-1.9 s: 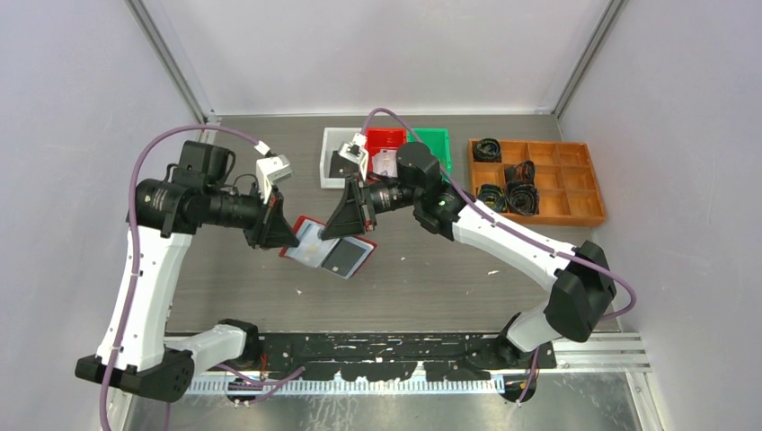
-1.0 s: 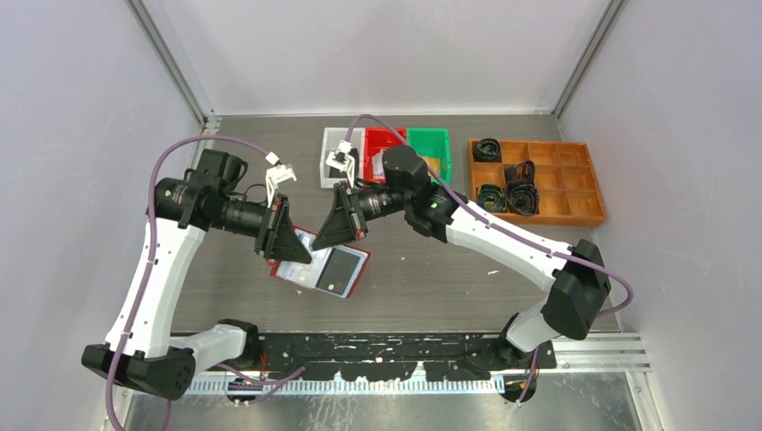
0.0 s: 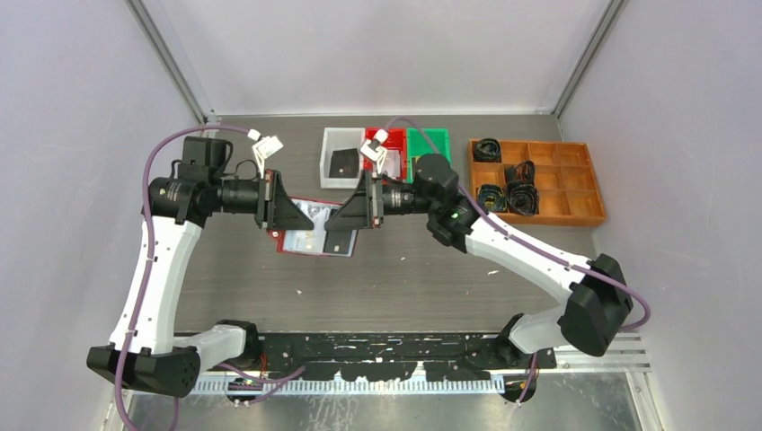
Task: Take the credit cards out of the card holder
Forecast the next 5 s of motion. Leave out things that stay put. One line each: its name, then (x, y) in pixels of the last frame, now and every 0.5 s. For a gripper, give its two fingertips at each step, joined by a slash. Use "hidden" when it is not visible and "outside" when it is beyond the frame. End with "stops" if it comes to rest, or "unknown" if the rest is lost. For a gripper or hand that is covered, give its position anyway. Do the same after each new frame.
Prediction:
red card holder: (317, 227) (317, 221) (324, 224) (331, 226) (332, 225) (331, 224) (330, 225) (330, 226) (328, 223) (327, 218) (327, 215)
white credit card: (305, 227) (306, 221) (312, 223) (319, 225) (321, 225) (321, 224) (323, 225) (322, 226) (327, 223) (335, 217) (348, 211)
black credit card: (338, 232) (338, 225) (346, 226) (353, 227) (354, 223) (353, 220) (355, 221) (354, 223) (351, 220) (349, 215) (350, 212)
robot's right gripper: (325, 225)/(327, 226) (324, 234)/(326, 234) (323, 231)/(323, 231) (340, 230)/(340, 230) (336, 226)/(336, 226) (337, 224)/(337, 224) (343, 221)/(342, 222) (339, 225)/(339, 225) (349, 221)/(349, 221) (341, 219)/(340, 220) (340, 220)/(340, 220)

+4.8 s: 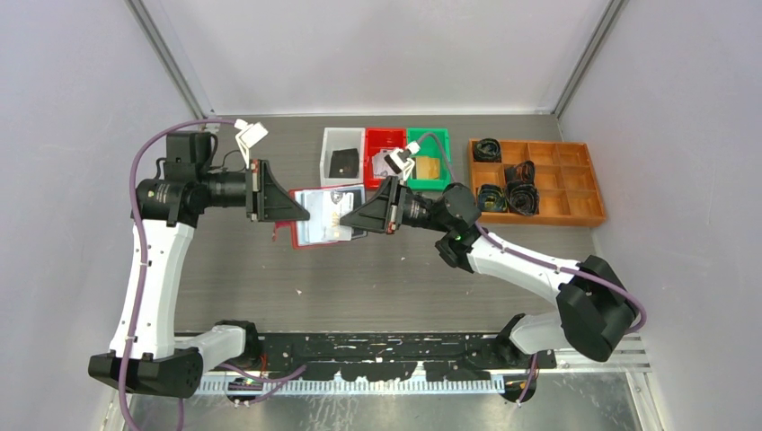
red card holder: (327, 215) (327, 215) (326, 214) (326, 209) (327, 206) (327, 204) (327, 203) (327, 203) (326, 247) (319, 272) (320, 257)
white credit card: (338, 215) (363, 204) (397, 132) (391, 148) (387, 163) (386, 167) (386, 165) (386, 164) (386, 164) hidden (386, 164)
black credit card: (350, 212) (349, 212) (348, 212) (348, 205) (349, 202) (349, 200) (350, 198) (348, 199) (338, 239) (328, 261) (328, 246)
robot's left gripper: (309, 212)/(309, 213) (308, 211)/(308, 212) (307, 212)/(307, 212) (306, 208)/(306, 209) (306, 204)/(306, 205) (305, 204)/(306, 205) (305, 202)/(305, 203) (305, 206)/(305, 214) (296, 206)/(307, 234) (313, 249)/(317, 275) (322, 252)/(322, 253)
robot's right gripper: (340, 220)/(339, 221) (366, 207)/(365, 207) (397, 137)/(398, 137) (389, 153)/(390, 153) (378, 153)/(389, 156) (375, 147)/(394, 152) (369, 196)/(365, 195) (350, 209)/(350, 209) (348, 241)/(349, 240) (335, 268)/(336, 267) (328, 267)/(332, 253)

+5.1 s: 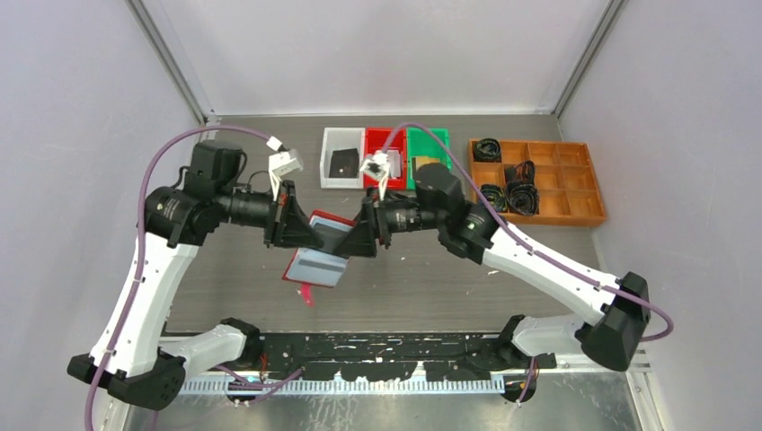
red card holder: (321, 250) (327, 261) (332, 272) (336, 269) (335, 264) (337, 237) (335, 240) (338, 259) (336, 254) (334, 245) (332, 232)
black credit card: (329, 239) (323, 250) (317, 261) (319, 257) (318, 251) (321, 227) (321, 236) (326, 257) (323, 253) (324, 245) (327, 232)
robot's left gripper: (323, 239)/(323, 241) (320, 209)/(325, 221) (320, 240)/(320, 250) (317, 254)/(316, 263) (318, 257)/(318, 258) (318, 229)/(319, 235) (321, 236)/(319, 241) (319, 240)/(319, 241) (318, 247)/(316, 251) (320, 240)/(320, 240) (322, 225)/(322, 225)
robot's right gripper: (333, 252)/(338, 240) (334, 226)/(334, 226) (334, 269)/(335, 268) (334, 269)/(335, 268) (326, 267)/(330, 257) (338, 239)/(338, 239) (340, 243)/(340, 242) (345, 258)/(345, 256) (341, 254)/(342, 253) (353, 215)/(361, 209) (354, 224)/(356, 222)

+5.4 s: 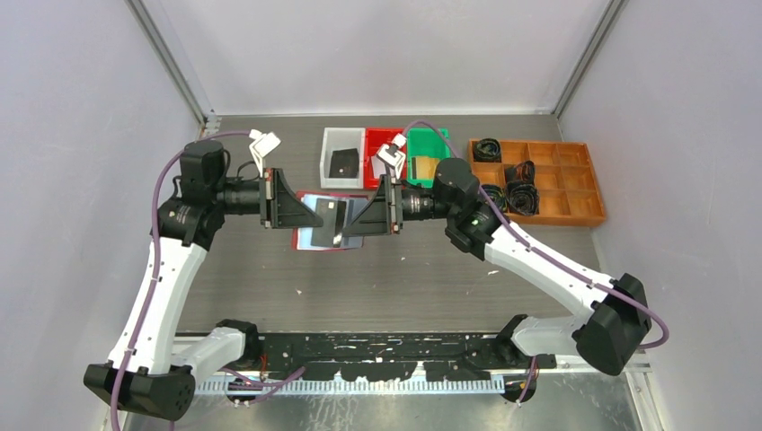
red card holder: (330, 221) (329, 221) (331, 222) (316, 220) (311, 231) (308, 233) (307, 228) (309, 228) (312, 229) (314, 233) (320, 227)
black credit card: (329, 223) (329, 223) (338, 224) (371, 165) (351, 140) (352, 158) stops
robot's left gripper: (323, 220)/(323, 220) (323, 219)/(323, 220) (322, 221)/(322, 221) (310, 218)/(311, 219) (303, 232)/(303, 233) (301, 234)/(301, 235) (294, 219)/(295, 220) (301, 231)/(301, 232) (307, 224)/(307, 225) (306, 234)/(306, 235) (312, 221)/(312, 221)
robot's right gripper: (343, 232)/(345, 232) (334, 223)/(333, 224) (339, 221)/(339, 221) (376, 159)/(376, 159) (351, 142)/(351, 142) (345, 143)/(351, 147) (344, 130)/(358, 140) (356, 216)/(358, 206) (355, 243)/(362, 237) (351, 227)/(351, 226) (357, 227)/(356, 226)

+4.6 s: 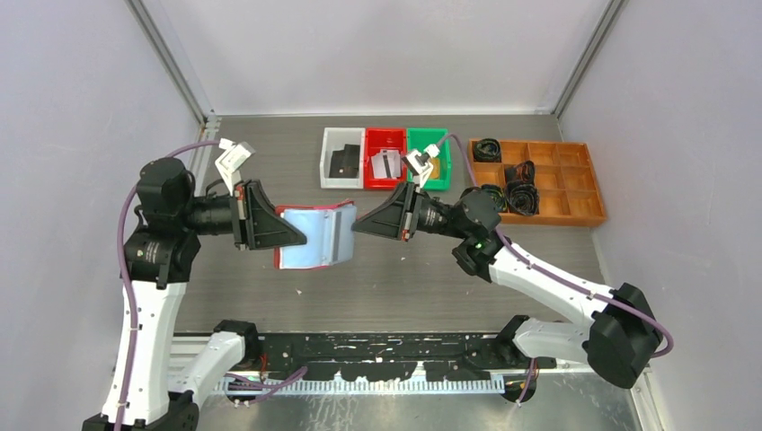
red card holder: (314, 235) (321, 225) (325, 221) stops
robot's left gripper: (307, 235)/(307, 235) (314, 218)/(314, 218) stops
robot's right gripper: (352, 225)/(351, 225) (356, 227)/(355, 227) (350, 233)/(352, 232) (356, 235)/(362, 230) (355, 238)/(365, 230) (365, 234)/(383, 221) (358, 228)/(359, 224) (369, 227)/(366, 225) (362, 236)/(364, 232) (353, 232)/(355, 228) (351, 233)/(351, 230)

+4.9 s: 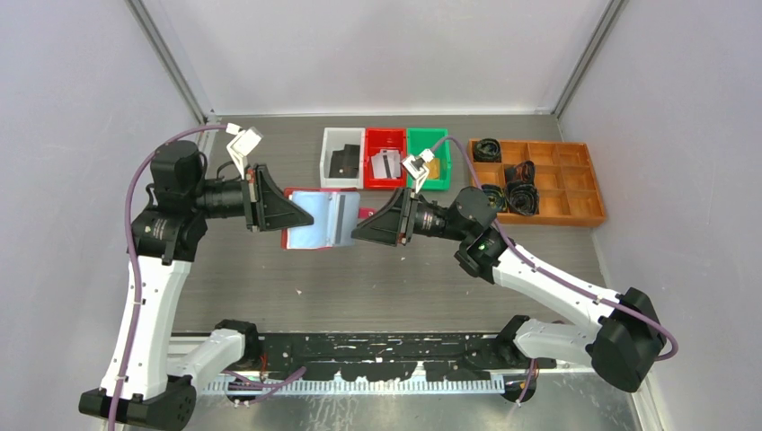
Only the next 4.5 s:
red card holder: (321, 219) (325, 219) (324, 219) (321, 221) (318, 223) (314, 226) (311, 230) (315, 232) (325, 239) (340, 251)
robot's left gripper: (314, 217)/(314, 217) (314, 216)/(314, 217) (314, 216)/(315, 217) (314, 218)/(314, 218) (314, 221)/(314, 221) (317, 226)/(317, 227) (318, 233)/(317, 233) (318, 233)/(317, 234) (317, 236)/(316, 237) (316, 227)/(313, 233)
robot's right gripper: (351, 233)/(352, 230) (357, 239)/(354, 233) (331, 234)/(329, 228) (325, 219)/(329, 213) (319, 233)/(333, 214) (318, 241)/(336, 202) (320, 245)/(331, 200) (320, 238)/(333, 191) (314, 246)/(315, 221) (332, 247)/(331, 243)

